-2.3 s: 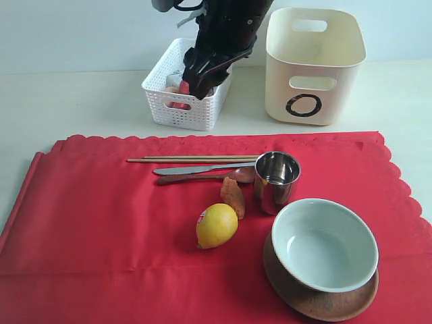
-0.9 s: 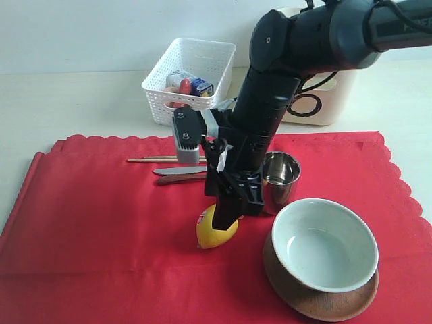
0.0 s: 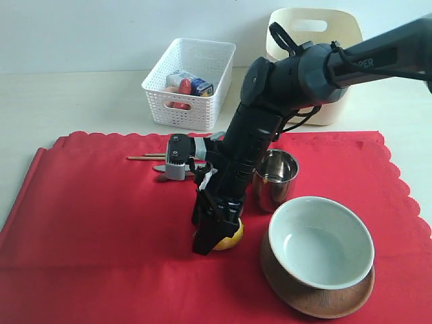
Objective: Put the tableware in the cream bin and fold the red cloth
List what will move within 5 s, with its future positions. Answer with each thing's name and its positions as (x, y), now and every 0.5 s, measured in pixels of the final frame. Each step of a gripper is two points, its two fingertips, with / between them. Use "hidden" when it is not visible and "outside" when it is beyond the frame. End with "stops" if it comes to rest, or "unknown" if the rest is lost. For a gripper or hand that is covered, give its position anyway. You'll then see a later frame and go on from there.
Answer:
yellow lemon: (223, 231) (226, 228) (220, 210) hidden hidden hidden hidden hidden (189, 97) stops
steel cup: (275, 180) (280, 179) (283, 178) stops
pale green bowl: (321, 243) (327, 241) (330, 240) stops
brown wooden spoon: (210, 175) (214, 173) (217, 171) stops
robot's right gripper: (197, 254)/(197, 225) (218, 254)/(215, 225) (222, 244)/(219, 217) (179, 182)/(186, 154) (182, 73)/(206, 51) (180, 67)/(205, 52) (182, 72)/(207, 57) (181, 72)/(207, 57) (176, 75)/(209, 59) (159, 71)/(191, 49) (166, 70)/(192, 37)

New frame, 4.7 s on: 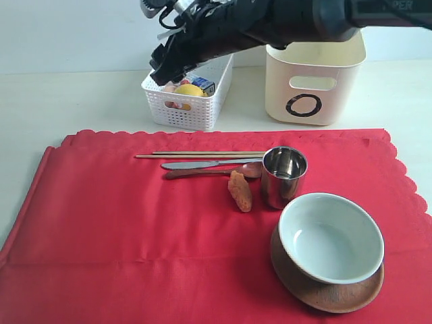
orange fried chicken piece: (240, 191) (240, 191) (240, 191) (240, 191) (241, 192) (243, 196) (240, 196) (234, 192) (214, 165) (196, 128) hidden
robot's right gripper: (155, 66)/(184, 39) (192, 90)/(216, 56) (215, 131)/(238, 100) (217, 178)/(238, 150) (222, 200)/(241, 172) (229, 204)/(241, 185) (228, 205)/(241, 186) (216, 202)/(230, 184) (195, 169)/(209, 150) (175, 120)/(193, 103) (164, 40)/(188, 26)

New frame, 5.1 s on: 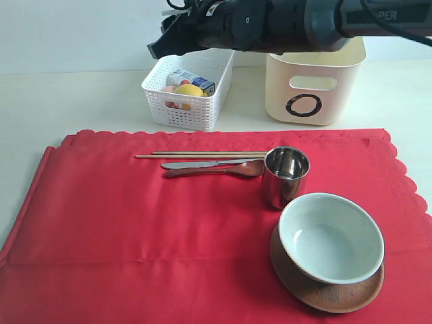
steel cup: (286, 178) (286, 178) (286, 178) (286, 178) (286, 178) (286, 178) (286, 178) (286, 178) (288, 180) (282, 161) (274, 111)
robot's right gripper: (165, 32)/(190, 19) (174, 43)/(198, 31) (173, 43)/(210, 28) (165, 52)/(199, 29) (217, 56)/(243, 21) (278, 106)/(295, 73) (286, 141)/(301, 111) (288, 172)/(302, 145) (290, 169)/(292, 165) (290, 166)/(291, 164) (278, 101)/(279, 99)

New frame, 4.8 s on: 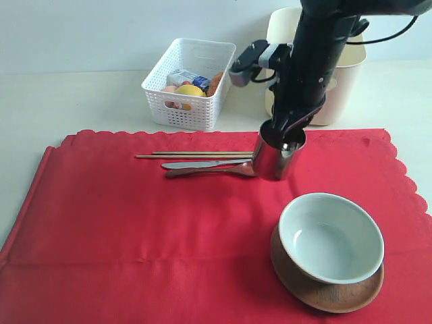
steel cup: (278, 150) (267, 52) (315, 3) (333, 45) (323, 59) (313, 62) stops
robot's right gripper: (282, 138)/(283, 137) (277, 40)/(279, 38) outside (352, 34)/(355, 33) (344, 54)/(366, 47) (340, 59)/(368, 51) (365, 29)/(397, 21) (375, 32)/(410, 22) (347, 65)/(377, 58) (336, 159)/(360, 151) (338, 198)/(356, 185)

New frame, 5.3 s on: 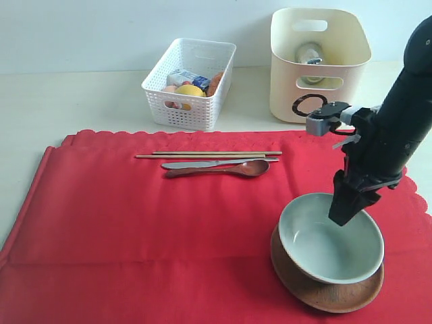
pale green bowl: (331, 239) (332, 242) (333, 244) (312, 186) (283, 94) (305, 21) (316, 20) (320, 40) (323, 63) (326, 85) (326, 85)
robot's right gripper: (334, 219)/(348, 204) (340, 222)/(341, 221) (342, 227)/(343, 226) (324, 184)/(325, 183) (298, 90)/(299, 90) (331, 15)/(333, 16) (343, 22)/(345, 23) (337, 29)/(355, 30) (330, 42)/(353, 44) (339, 10)/(363, 13) (343, 5)/(367, 2)

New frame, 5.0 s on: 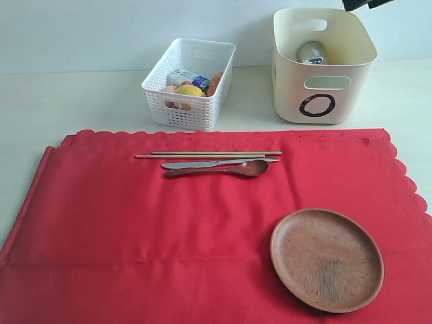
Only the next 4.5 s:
brown wooden spoon: (219, 170) (219, 170) (219, 170) (219, 170) (219, 170) (220, 173) (221, 176) (223, 137) (232, 93) (269, 28)
robot's right gripper: (343, 5)/(367, 2) (275, 39)/(287, 31) (221, 119)/(229, 104) (196, 165)/(201, 145) (198, 179)/(202, 159) (200, 185)/(203, 165) (201, 178)/(202, 173) (200, 163)/(201, 158) (208, 84)/(211, 78) (246, 15)/(251, 10)

